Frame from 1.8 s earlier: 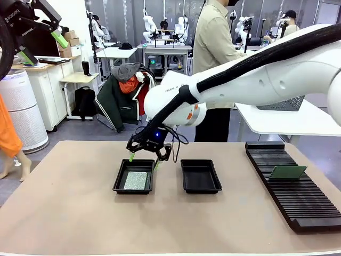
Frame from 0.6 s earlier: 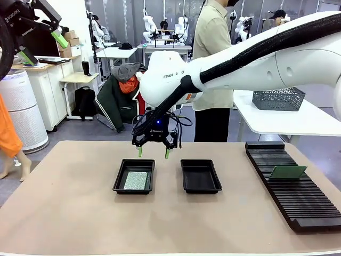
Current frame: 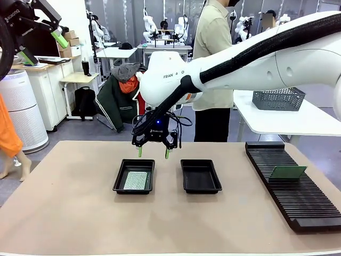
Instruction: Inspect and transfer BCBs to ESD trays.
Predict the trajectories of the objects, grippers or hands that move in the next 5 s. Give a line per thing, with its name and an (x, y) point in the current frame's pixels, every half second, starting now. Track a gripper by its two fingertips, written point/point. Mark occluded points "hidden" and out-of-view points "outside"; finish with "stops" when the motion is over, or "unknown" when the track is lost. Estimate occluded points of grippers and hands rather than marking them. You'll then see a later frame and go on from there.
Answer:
robot's left gripper: (66, 47)/(38, 63) (66, 48)/(39, 63) (87, 71)/(60, 82) (112, 103)/(85, 110) (125, 131)/(100, 134) (132, 148)/(108, 149) (128, 161)/(106, 160) (128, 169)/(107, 167) (130, 174)/(109, 172) (130, 174)/(109, 172) (130, 174)/(113, 173)
robot's right gripper: (165, 157)/(141, 155) (165, 157)/(141, 154) (174, 147)/(150, 139) (190, 147)/(169, 134) (198, 147)/(178, 133) stops

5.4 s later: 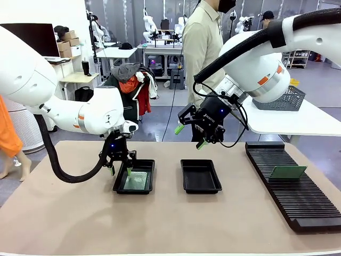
black plastic tray: (135, 177) (135, 177) (134, 177) (133, 177) (133, 177) (131, 177) (119, 175) (105, 173) (85, 173) (64, 177) (57, 181)
green circuit board: (135, 181) (135, 181) (135, 181) (134, 181) (134, 181) (132, 181) (120, 180) (106, 178) (87, 178) (66, 182) (59, 185)
robot's left gripper: (128, 175)/(115, 175) (124, 175)/(116, 175) (121, 175)/(119, 175) (120, 175)/(120, 175) (121, 175)/(120, 175) (120, 174)/(119, 174) (114, 173)/(114, 174) (102, 171)/(101, 171) (75, 172)/(75, 172) (50, 177)/(49, 177) (46, 180)/(46, 180)

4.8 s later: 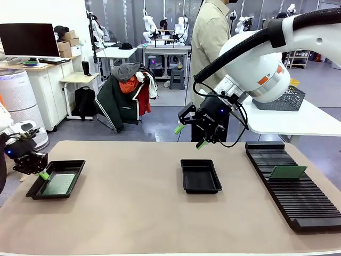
robot's left gripper: (46, 179)/(46, 179) (47, 181)/(47, 182) (49, 181)/(45, 182) (52, 177)/(40, 181) (48, 163)/(25, 167) (44, 154)/(18, 156) stops
robot's right gripper: (196, 147)/(176, 133) (196, 147)/(176, 133) (196, 147)/(176, 133) (196, 147)/(176, 133) (196, 147)/(176, 133) (196, 147)/(176, 133) (196, 147)/(176, 133) (196, 147)/(176, 133) (196, 147)/(176, 133) (196, 147)/(176, 133) (233, 141)/(213, 132)

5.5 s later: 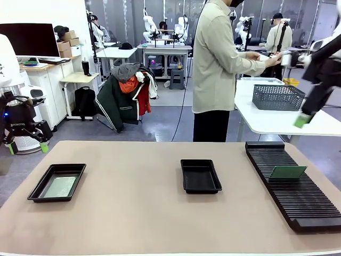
robot's right gripper: (308, 122)/(302, 127) (339, 105)/outside outside outside outside (319, 125)/(336, 144) (304, 142)/(320, 161) (294, 151)/(308, 169) (289, 156)/(301, 174) (285, 160)/(297, 176) (285, 162)/(297, 179)

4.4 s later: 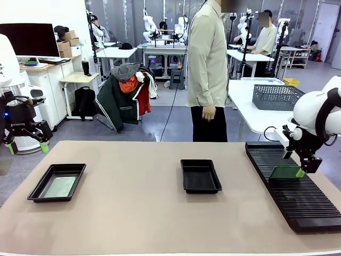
green circuit board: (288, 172) (288, 172) (288, 172) (288, 172) (288, 172) (288, 172) (288, 172) (288, 172) (288, 171) (302, 152) (321, 126)
robot's right gripper: (286, 159)/(298, 176) (285, 162)/(297, 178) (285, 162)/(297, 179) (285, 164)/(295, 179) (287, 166)/(295, 178) (288, 168)/(293, 176) (289, 170)/(292, 175) (290, 172)/(290, 173) (290, 171)/(290, 171) (302, 153)/(302, 154) (326, 123)/(327, 123)

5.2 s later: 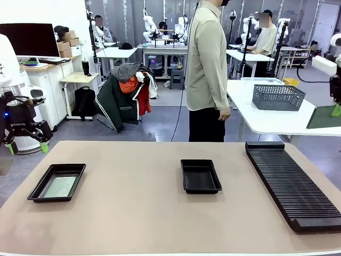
green circuit board: (328, 116) (337, 108) (336, 109) (331, 109) (306, 109) (280, 118) (251, 134) (228, 146) (205, 158) (200, 164) (197, 167)
robot's right gripper: (334, 114)/(334, 114) outside outside (339, 107)/(339, 108) (308, 108)/(308, 108) (280, 117)/(280, 117) (249, 135)/(249, 135) (222, 149)/(222, 148) (205, 159)/(205, 159) (201, 165)/(200, 165) (198, 167)/(198, 166)

